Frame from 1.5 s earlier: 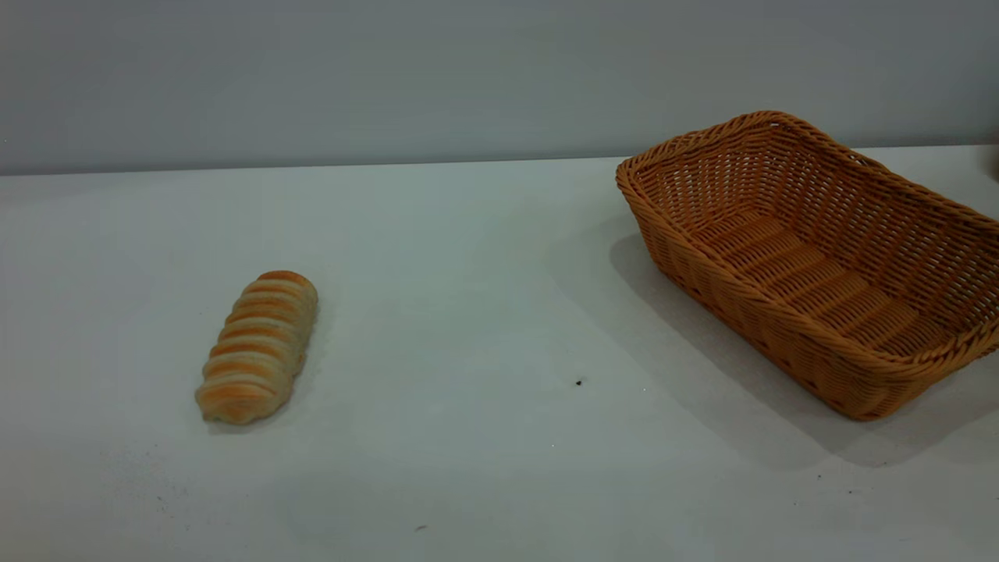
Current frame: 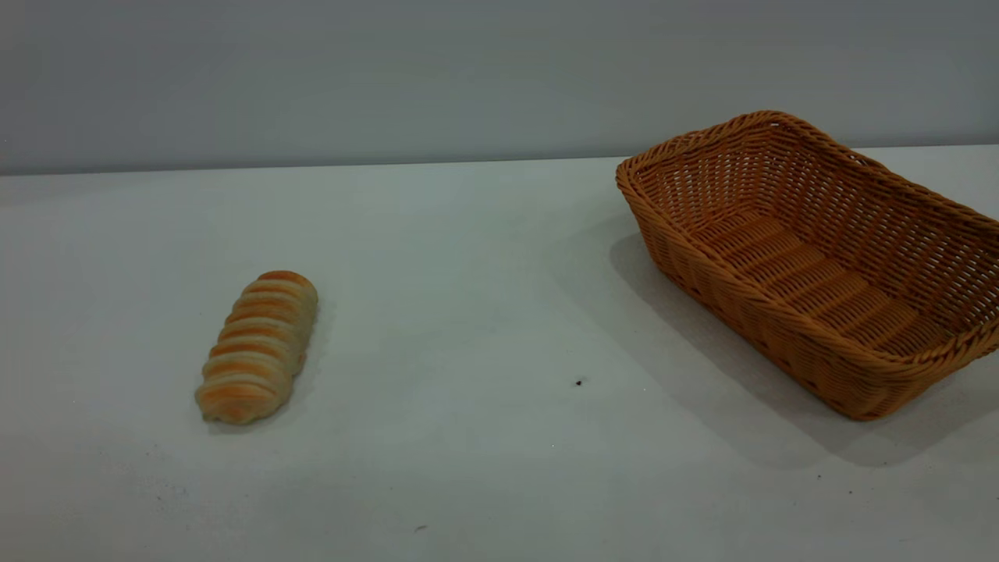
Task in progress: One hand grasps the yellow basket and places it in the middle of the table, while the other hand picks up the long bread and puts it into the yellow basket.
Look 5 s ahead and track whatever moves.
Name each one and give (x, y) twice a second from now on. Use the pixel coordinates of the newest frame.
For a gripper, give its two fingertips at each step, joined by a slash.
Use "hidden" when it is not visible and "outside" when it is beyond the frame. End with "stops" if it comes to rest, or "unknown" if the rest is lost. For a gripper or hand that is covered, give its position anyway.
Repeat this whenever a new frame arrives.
yellow-brown wicker basket: (818, 264) (818, 264) (818, 264) (818, 264) (818, 264) (818, 264) (818, 264) (816, 263) (796, 262) (740, 269) (684, 283)
robot's left gripper: outside outside outside outside (85, 61)/(110, 73) (155, 27)/(178, 38) stops
robot's right gripper: outside outside outside outside (967, 265)/outside (957, 298)/outside outside (966, 313)/outside (911, 323)/(956, 365) (910, 344)/(919, 352) (856, 361)/(864, 367)

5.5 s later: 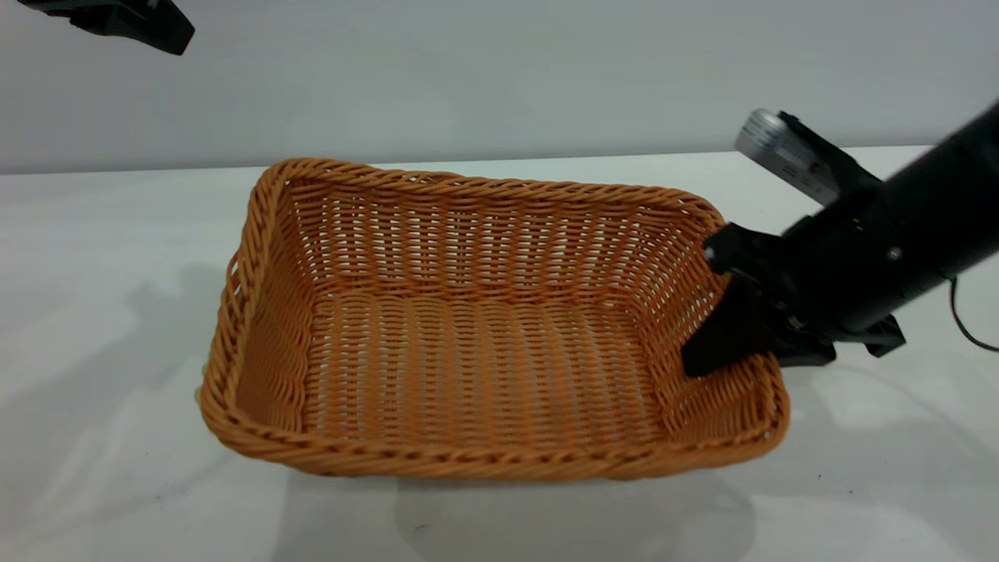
yellow-brown wicker basket: (492, 322) (504, 346) (500, 358) (496, 367) stops
robot's left gripper: (161, 28)/(183, 38) (161, 29)/(184, 39) (161, 28)/(183, 38) (162, 29)/(184, 39) (161, 29)/(184, 38) (162, 29)/(184, 39) (161, 29)/(184, 38) (164, 27)/(187, 36) (164, 27)/(187, 36) (177, 59)/(199, 66) (175, 212)/(206, 218)
robot's right gripper: (697, 363)/(705, 367) (695, 381)/(705, 385) (687, 381)/(701, 387) (660, 347)/(709, 369) (756, 229)/(803, 249) (974, 11)/outside outside outside outside outside outside

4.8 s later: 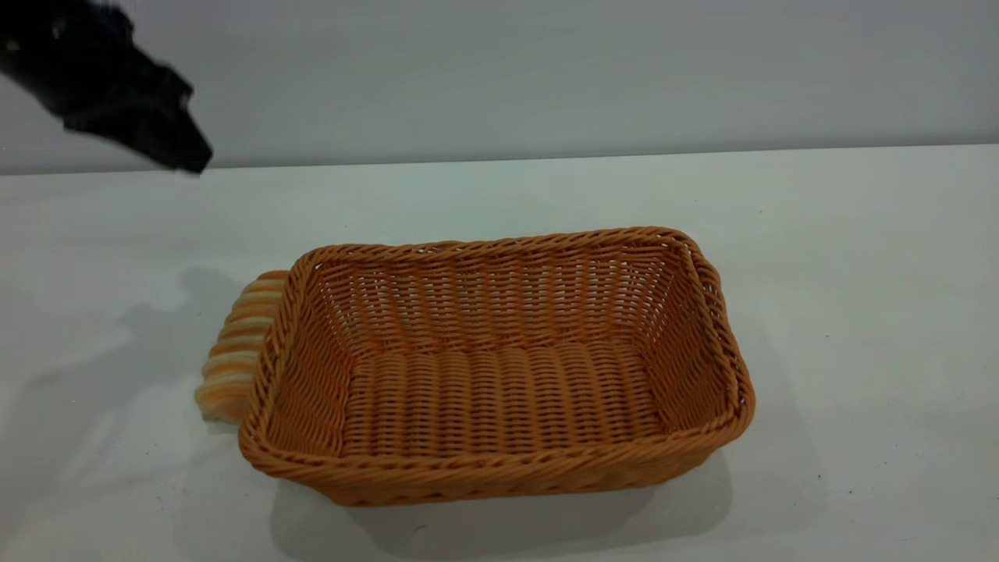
long ridged bread: (258, 347) (258, 347) (258, 347) (257, 346) (256, 346) (255, 345) (253, 345) (254, 325) (242, 278) (215, 204) (261, 203)
robot's left gripper: (181, 154)/(203, 159) (191, 255)/(226, 261) (233, 246)/(264, 251) (231, 296)/(262, 301) (211, 313)/(240, 319) (230, 315)/(245, 318) (243, 313)/(245, 313) (243, 302)/(243, 302) (236, 253)/(236, 253) (185, 162)/(185, 162) (253, 76)/(253, 76)

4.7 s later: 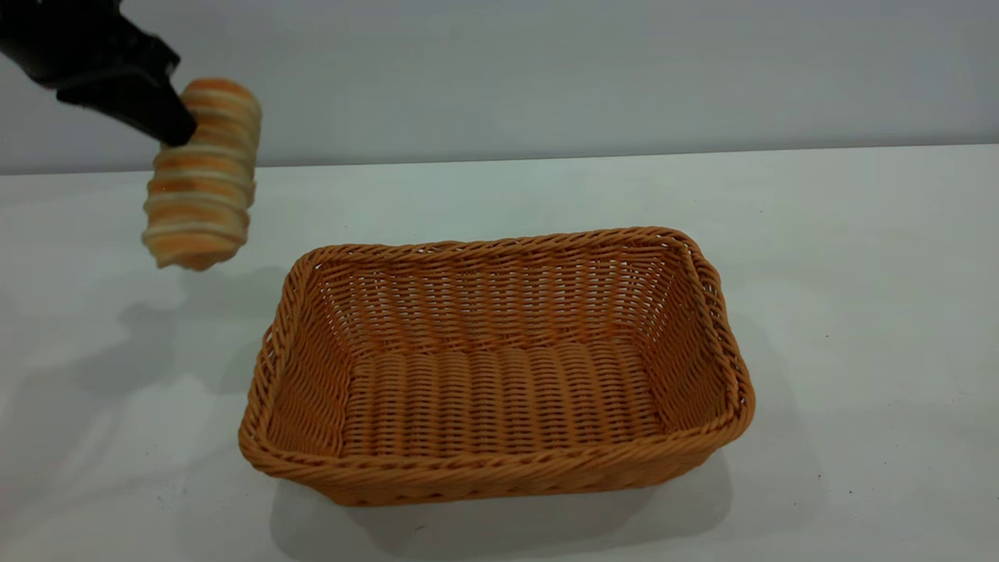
long ridged bread: (203, 173) (294, 220) (385, 266) (458, 320) (462, 390) stops
robot's left gripper: (183, 130)/(183, 130) (324, 64)/(324, 64) (443, 215)/(443, 215) (448, 258)/(448, 258) (441, 253)/(456, 266) (410, 9)/(433, 21) outside outside outside outside outside

